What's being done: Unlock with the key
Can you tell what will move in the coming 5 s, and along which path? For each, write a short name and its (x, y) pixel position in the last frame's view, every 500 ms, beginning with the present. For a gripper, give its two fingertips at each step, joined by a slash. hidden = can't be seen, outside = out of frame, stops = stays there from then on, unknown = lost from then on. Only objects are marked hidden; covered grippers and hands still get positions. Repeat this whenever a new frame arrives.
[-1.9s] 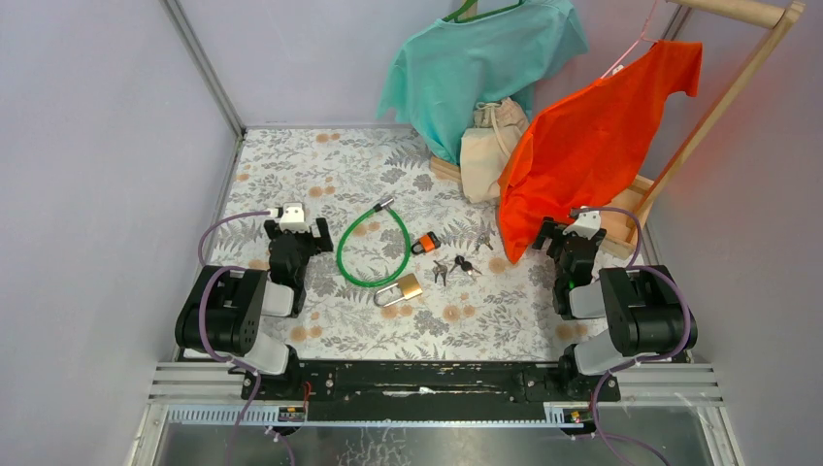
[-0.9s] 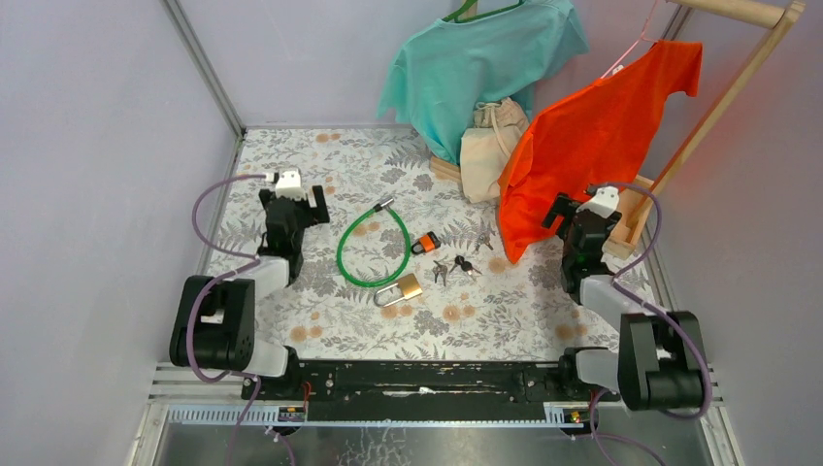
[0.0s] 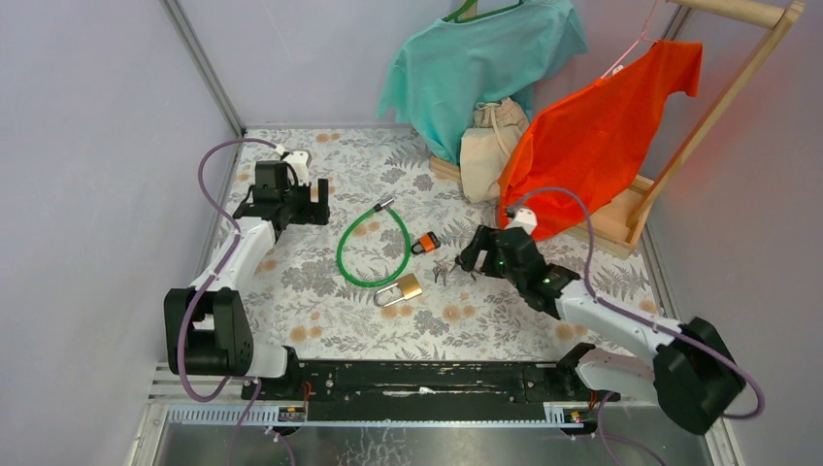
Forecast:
small silver keys: hidden hidden hidden (484, 239) (484, 239) (484, 239) hidden hidden (388, 261) (386, 258) (384, 253)
robot's left gripper: (294, 208)/(327, 210) (305, 214)/(336, 219) (312, 211)/(342, 218) (314, 208)/(343, 214) (315, 206)/(344, 214) (318, 209)/(345, 217) (324, 213)/(349, 223) (354, 228)/(370, 242) (379, 241)/(380, 260) (386, 253)/(382, 269) (384, 262)/(381, 272)
robot's right gripper: (464, 252)/(492, 257) (447, 243)/(467, 245) (471, 244)/(487, 246) (474, 241)/(487, 244) (477, 242)/(486, 245) (479, 241)/(479, 241) (465, 240)/(465, 240) (420, 237)/(420, 237) (395, 256)/(395, 256) stops

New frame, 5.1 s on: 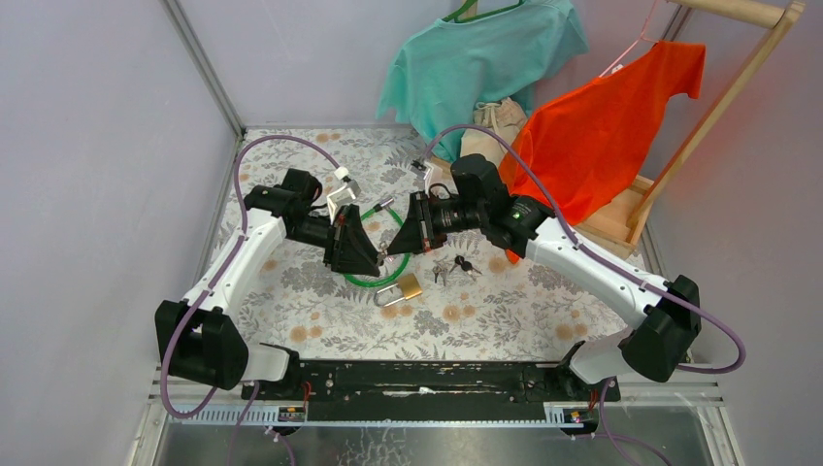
small silver keys: (383, 252) (383, 253) (382, 257) (379, 255) hidden hidden (381, 237) (381, 235) (381, 234) (392, 250) (404, 266)
robot's left gripper: (384, 263)/(381, 272) (382, 268)/(382, 269) (377, 264)/(377, 264) (379, 262)/(379, 262) (370, 250)/(370, 250) (372, 249)/(372, 249) (380, 226)/(380, 226) (378, 221)/(378, 221) (376, 213)/(374, 217) (378, 192)/(392, 236) (390, 244)/(397, 269)
robot's right gripper: (389, 251)/(389, 251) (389, 248)/(389, 248) (390, 252)/(397, 250) (382, 254)/(392, 251) (390, 230)/(400, 232) (382, 225)/(387, 230) (381, 235)/(383, 238) (381, 232)/(381, 232) (382, 228)/(382, 228) (413, 232)/(413, 232) (419, 269)/(419, 269)

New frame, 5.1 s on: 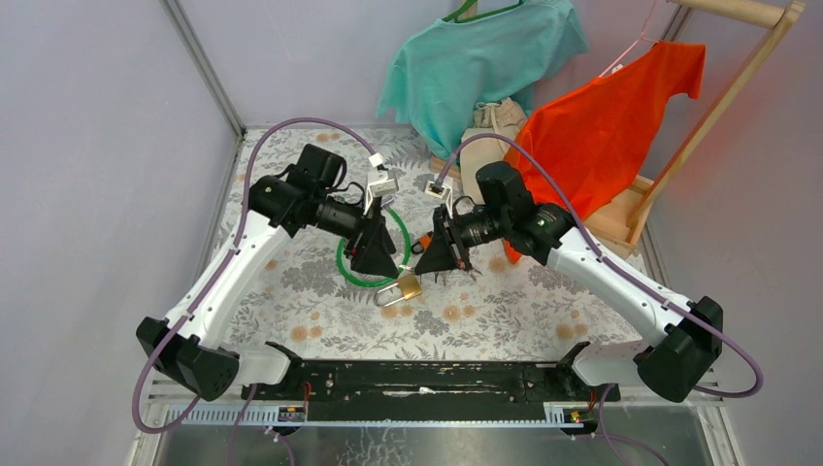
small silver keys: (408, 270) (405, 271) (404, 270) (407, 264) (411, 254) (416, 252) (424, 246) (433, 241) (446, 248) stops
robot's left gripper: (396, 252)/(400, 273) (401, 263)/(402, 272) (402, 267)/(402, 267) (402, 258)/(402, 258) (403, 248)/(403, 248) (403, 247)/(403, 247) (402, 244)/(402, 244) (368, 217)/(384, 220) (367, 207)/(380, 209) (364, 206)/(371, 208) (367, 206)/(370, 208)
robot's right gripper: (416, 269)/(416, 269) (414, 269)/(414, 269) (410, 269)/(410, 269) (419, 256)/(421, 246) (416, 242)/(416, 233) (414, 244)/(413, 238) (411, 244)/(411, 244) (431, 233)/(431, 233) (450, 240)/(450, 240) stops

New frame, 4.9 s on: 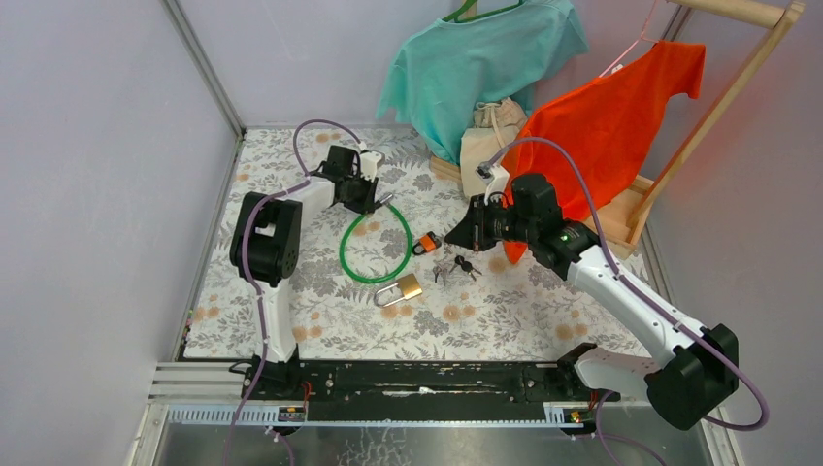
green cable lock: (375, 239) (370, 237) (364, 233) (372, 257) (376, 260) (379, 260) (380, 259) stops
small silver keys: (444, 245) (440, 233) (431, 228) (421, 266) (418, 264) (416, 262) (415, 259) (415, 255) stops
robot's left gripper: (367, 206)/(370, 207) (358, 199)/(360, 201) (364, 195)/(365, 199) (377, 238)/(376, 241) (380, 240)/(380, 243) (384, 240)/(384, 244) (385, 236)/(385, 240) stops
robot's right gripper: (447, 238)/(447, 238) (446, 228)/(446, 228) (438, 224)/(438, 224) (427, 260)/(427, 260) (424, 260)/(424, 260) (423, 258)/(423, 258) (419, 257)/(419, 257) (423, 251)/(423, 251) stops

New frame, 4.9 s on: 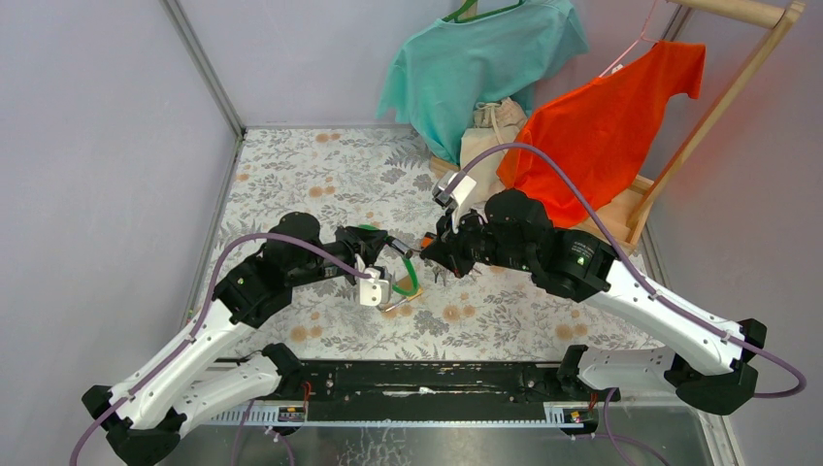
green cable lock: (386, 259) (386, 258) (386, 256) (386, 255) (385, 255) (387, 256) (386, 257) (383, 257) (375, 255) (373, 239) (374, 219)
small silver keys: (418, 252) (418, 254) (417, 252) (418, 251) (417, 251) (421, 250) (422, 250) (418, 248) (412, 246) (407, 242) (415, 235)
robot's left gripper: (390, 236)/(390, 240) (389, 236)/(389, 239) (389, 233)/(389, 237) (388, 233)/(388, 237) (387, 233)/(387, 236) (388, 234)/(388, 238) (390, 234)/(390, 238) (390, 235)/(390, 238) (383, 232)/(384, 236) (382, 222)/(382, 225) (384, 211)/(385, 214)
robot's right gripper: (423, 251)/(423, 251) (427, 250)/(427, 250) (423, 252)/(423, 252) (425, 249)/(425, 249) (425, 251)/(425, 251) (429, 247)/(429, 247) (428, 248)/(428, 248) (421, 245)/(421, 245) (413, 244)/(413, 244) (407, 239)/(407, 239) (415, 230)/(415, 230)

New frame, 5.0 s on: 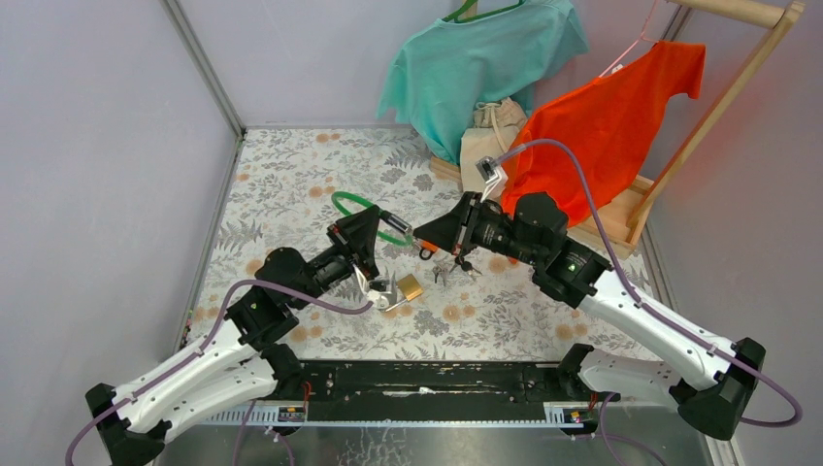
green cable lock: (373, 219) (390, 219) (404, 232) (406, 247) (409, 264) (412, 278) (415, 276) (415, 276) (411, 274) (399, 258) (392, 248)
small silver keys: (414, 237) (426, 214) (435, 208) hidden hidden hidden (426, 245) (425, 246) (427, 239) (423, 234) (416, 234)
robot's left gripper: (384, 212)/(385, 214) (391, 193)/(392, 196) (398, 197)/(399, 200) (394, 197)/(399, 210) (409, 222)/(413, 247) (409, 245)/(409, 256) (410, 242)/(410, 254) (397, 248)/(398, 264) (398, 254)/(398, 254) (382, 235)/(382, 236) (382, 232)/(382, 234)
robot's right gripper: (415, 230)/(415, 230) (419, 229)/(436, 216) (421, 239)/(434, 216) (414, 234)/(415, 233) (412, 257)/(413, 254) (418, 272)/(419, 269) (422, 268)/(423, 265) (428, 274)/(429, 271) (420, 274)/(423, 262) (427, 259)/(438, 232) (407, 234)/(414, 224)

